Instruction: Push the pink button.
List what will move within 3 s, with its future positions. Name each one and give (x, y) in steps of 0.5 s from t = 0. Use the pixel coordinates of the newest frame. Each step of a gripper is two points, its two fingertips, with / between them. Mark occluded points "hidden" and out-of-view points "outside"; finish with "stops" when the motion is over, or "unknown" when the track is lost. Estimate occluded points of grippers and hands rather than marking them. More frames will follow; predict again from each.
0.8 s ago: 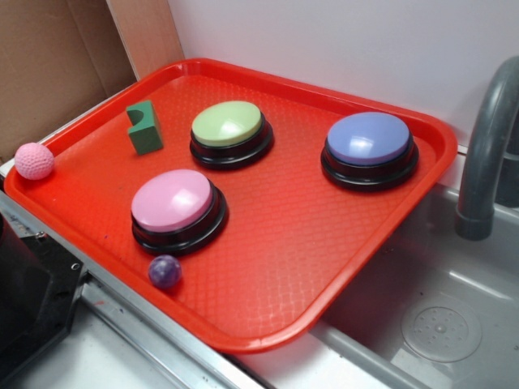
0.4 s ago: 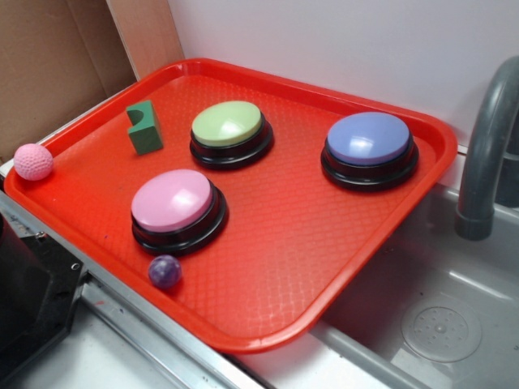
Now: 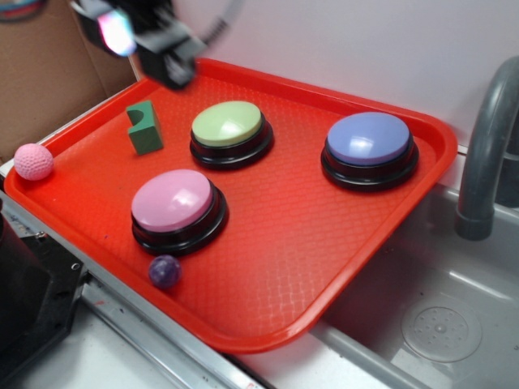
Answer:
robot's right gripper: (118, 53)/(164, 77) (176, 156)/(222, 186) (95, 162)/(136, 191) (142, 176)/(174, 203) (148, 171)/(184, 199) (125, 119)/(160, 150) (122, 104)/(154, 133)

